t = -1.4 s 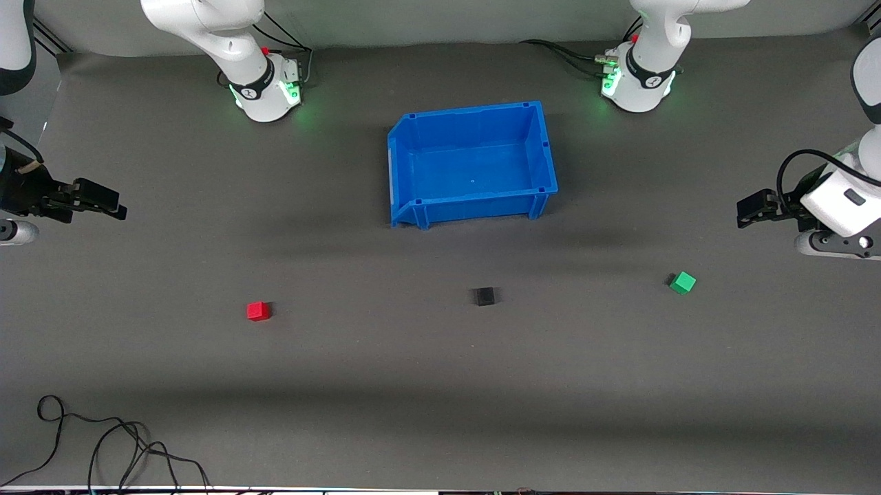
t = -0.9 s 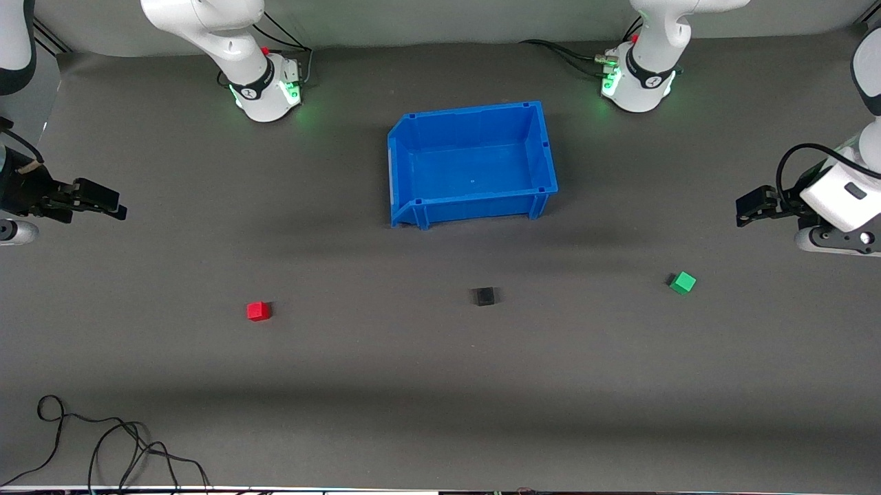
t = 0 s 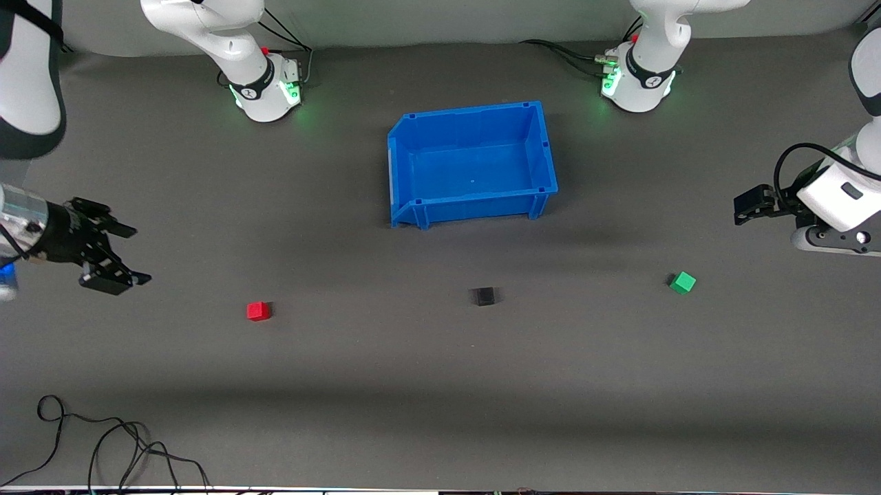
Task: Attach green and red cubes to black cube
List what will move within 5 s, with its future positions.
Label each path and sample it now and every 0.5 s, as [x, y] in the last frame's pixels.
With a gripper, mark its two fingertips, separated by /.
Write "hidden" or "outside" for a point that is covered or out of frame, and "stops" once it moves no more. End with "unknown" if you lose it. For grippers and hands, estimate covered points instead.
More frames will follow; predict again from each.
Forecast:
red cube: [257, 312] [257, 312] [257, 312] [257, 312] [257, 312] [262, 312] [283, 312] [304, 312] [334, 309] [403, 294] [439, 296]
green cube: [683, 282] [683, 282] [683, 282] [683, 282] [683, 282] [679, 283] [663, 288] [647, 293] [621, 299] [555, 304] [523, 301]
robot's left gripper: [738, 220]/[794, 224] [730, 231]/[784, 234] [707, 269]/[751, 269] [680, 292]/[715, 278] [682, 294]/[705, 270] [680, 298]/[695, 278] [685, 294]/[693, 284] [692, 306]/[700, 294] [625, 308]/[629, 294] [560, 313]/[560, 299] [523, 303]/[521, 289]
robot's right gripper: [133, 235]/[146, 278] [181, 263]/[186, 307] [226, 284]/[225, 323] [247, 297]/[246, 334] [258, 300]/[258, 336] [257, 304]/[257, 332] [259, 311]/[259, 326] [265, 313]/[265, 329] [336, 301]/[337, 318] [406, 285]/[410, 301] [445, 287]/[449, 301]

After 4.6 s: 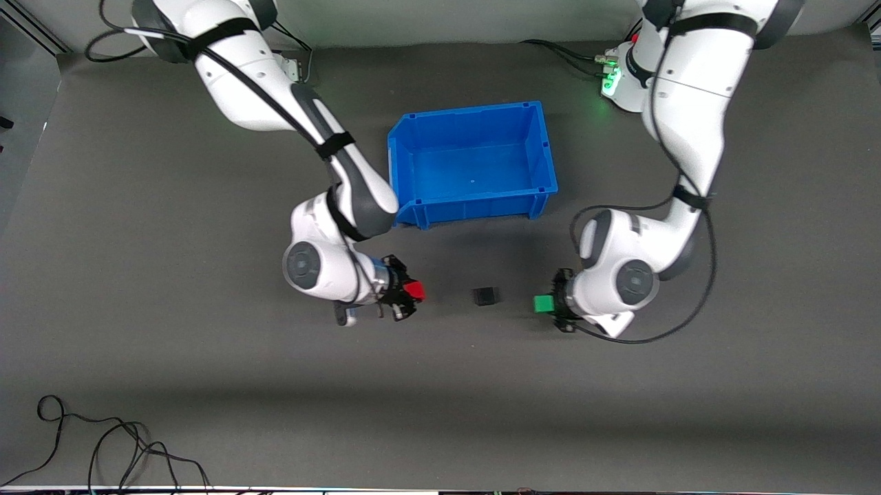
red cube: [414, 292] [444, 297] [459, 300] [464, 303] stops
green cube: [544, 304] [519, 301] [507, 300] [502, 301] stops
robot's left gripper: [549, 311]/[548, 297] [521, 305]/[519, 291] [513, 306]/[511, 293] [508, 304]/[506, 290] [508, 317]/[507, 293] [567, 323]/[575, 283] [664, 298]/[695, 267] [720, 253]/[770, 243] [760, 223]/[819, 221] stops
robot's right gripper: [415, 285]/[418, 301] [448, 289]/[452, 303] [464, 293]/[466, 308] [470, 294]/[472, 308] [467, 298]/[470, 316] [428, 296]/[434, 335] [318, 273]/[337, 314] [192, 236]/[227, 266] [81, 224]/[130, 235] [46, 228]/[99, 229] [47, 225]/[100, 226]

